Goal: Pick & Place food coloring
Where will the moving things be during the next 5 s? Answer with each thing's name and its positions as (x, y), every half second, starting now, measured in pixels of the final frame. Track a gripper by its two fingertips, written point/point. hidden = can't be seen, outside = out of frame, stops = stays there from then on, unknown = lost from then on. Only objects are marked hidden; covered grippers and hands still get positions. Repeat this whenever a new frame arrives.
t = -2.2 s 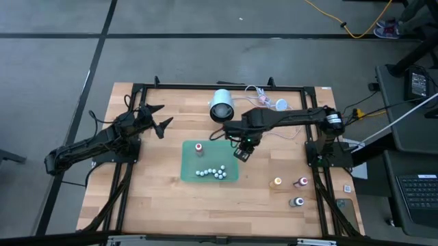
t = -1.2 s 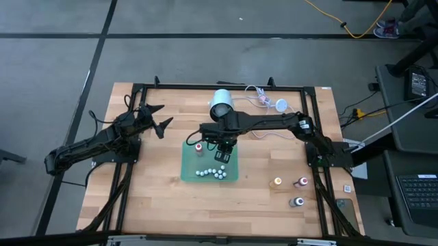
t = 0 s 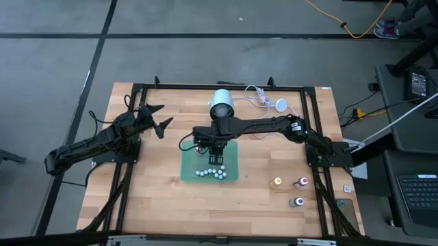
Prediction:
robot's right gripper: (214, 150)/(215, 145) (213, 153)/(214, 146) (211, 152)/(212, 146) (209, 147)/(209, 141) (210, 148)/(211, 141) (235, 161)/(239, 150) (256, 177)/(262, 166) (268, 179)/(275, 169) (273, 185)/(280, 175) (275, 184)/(279, 179) (274, 180)/(277, 176)

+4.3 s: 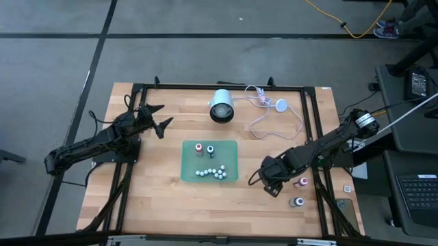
robot's right gripper: (274, 185)/(280, 177) (276, 183)/(278, 179) (268, 174)/(270, 169) (251, 159)/(253, 154) (235, 153)/(236, 148) (226, 151)/(227, 146) (224, 153)/(225, 148) (223, 154)/(226, 144) (229, 146)/(236, 137) (251, 154)/(261, 147) (274, 167)/(287, 159)

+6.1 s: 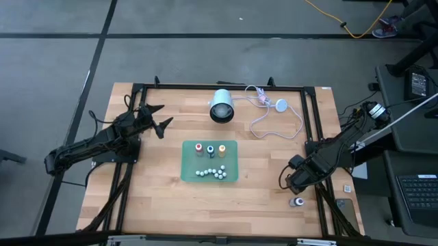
robot's right gripper: (299, 186)/(310, 177) (300, 185)/(307, 178) (301, 184)/(305, 180) (295, 179)/(299, 176) (275, 169)/(278, 165) (245, 159)/(248, 154) (230, 158)/(233, 154) (225, 159)/(227, 154) (223, 161)/(226, 156) stops

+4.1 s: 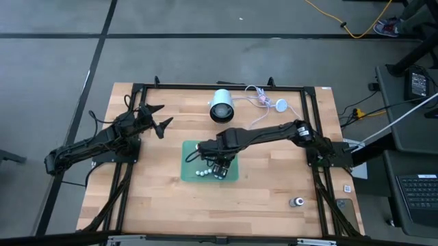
robot's right gripper: (223, 161)/(225, 156) (222, 160)/(224, 155) (222, 161)/(225, 154) (223, 160)/(226, 152) (241, 171)/(250, 160) (275, 189)/(285, 178) (291, 201)/(301, 191) (294, 207)/(303, 197) (296, 206)/(301, 201) (296, 205)/(299, 200) (282, 200)/(283, 194)

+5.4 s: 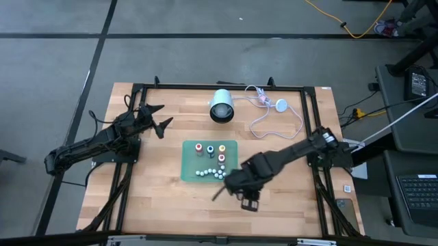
small white-capped dropper bottle: (222, 168) hidden hidden hidden (222, 168) (222, 168) (222, 168) (222, 168) (223, 167) (228, 160) (229, 157)
robot's right gripper: (252, 195)/(253, 189) (233, 178)/(234, 172) (219, 170)/(221, 164) (215, 164)/(216, 159) (213, 163)/(214, 158) (213, 162)/(214, 156) (212, 161)/(213, 156) (212, 163)/(213, 157) (211, 165)/(213, 157) (209, 162)/(212, 155) (207, 162)/(210, 155)

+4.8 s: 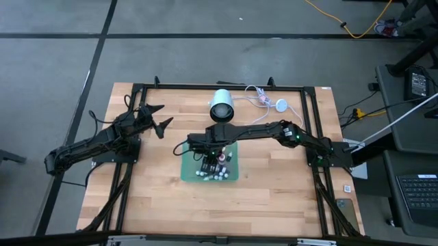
robot's right gripper: (210, 162)/(212, 155) (204, 163)/(206, 156) (187, 156)/(188, 148) (206, 123)/(210, 106) (241, 118)/(246, 102) (260, 117)/(267, 105) (271, 116)/(280, 109) (276, 114)/(285, 108) (280, 108)/(291, 101) (285, 104)/(295, 97) (285, 104)/(295, 98)

